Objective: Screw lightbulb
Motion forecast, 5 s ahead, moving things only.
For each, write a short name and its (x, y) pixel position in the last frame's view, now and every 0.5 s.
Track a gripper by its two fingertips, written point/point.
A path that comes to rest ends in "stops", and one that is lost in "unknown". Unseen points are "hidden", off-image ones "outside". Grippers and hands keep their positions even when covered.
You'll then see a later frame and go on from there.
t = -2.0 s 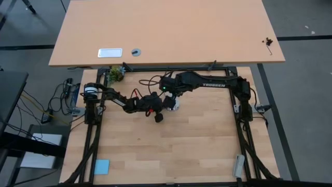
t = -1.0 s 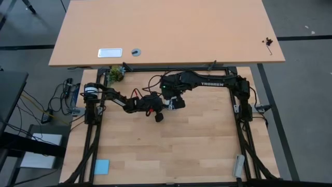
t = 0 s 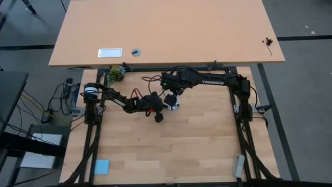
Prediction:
robot's right gripper: (170, 99)/(175, 90) (172, 97)/(169, 89) (169, 99)/(171, 88) (169, 98)/(175, 90) (172, 100)/(170, 92) (169, 98)/(170, 87) (169, 100)/(174, 90) (171, 100)/(172, 91) (171, 102)/(169, 92) (167, 99)/(172, 89) (171, 100)/(174, 91)

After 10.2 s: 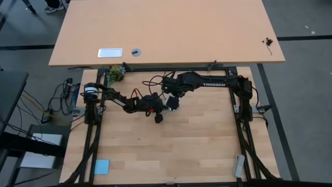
white light bulb: (172, 96) hidden hidden (171, 98) (174, 97) (176, 97) (176, 97) (175, 96) (173, 95) (160, 91) (143, 90)
robot's right gripper: (172, 100)/(176, 92) (174, 101)/(171, 92) (172, 104)/(173, 92) (170, 103)/(174, 91) (176, 99)/(178, 87) (175, 97)/(178, 85) (181, 102)/(186, 93) (179, 107)/(183, 99) (174, 103)/(179, 95) (170, 99)/(175, 91) (171, 98)/(174, 93)

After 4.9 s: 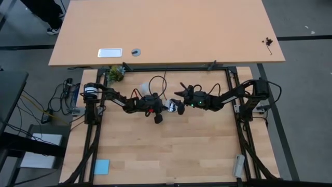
white light bulb: (146, 88) (140, 100) (147, 110) (157, 114) (163, 112) stops
robot's left gripper: (168, 109)/(168, 109) (166, 106)/(166, 107) (165, 104)/(165, 104) (159, 102)/(159, 102) (155, 99)/(155, 99) (151, 97)/(151, 97) (142, 97)/(142, 97) (137, 97)/(137, 97) (133, 95)/(133, 95) (128, 96)/(128, 96) (129, 98)/(129, 98)
robot's right gripper: (171, 99)/(174, 93) (172, 98)/(173, 97) (173, 103)/(173, 103) (178, 106)/(178, 106) (189, 103)/(189, 103) (198, 101)/(198, 101) (202, 101)/(202, 101) (207, 101)/(207, 101) stops

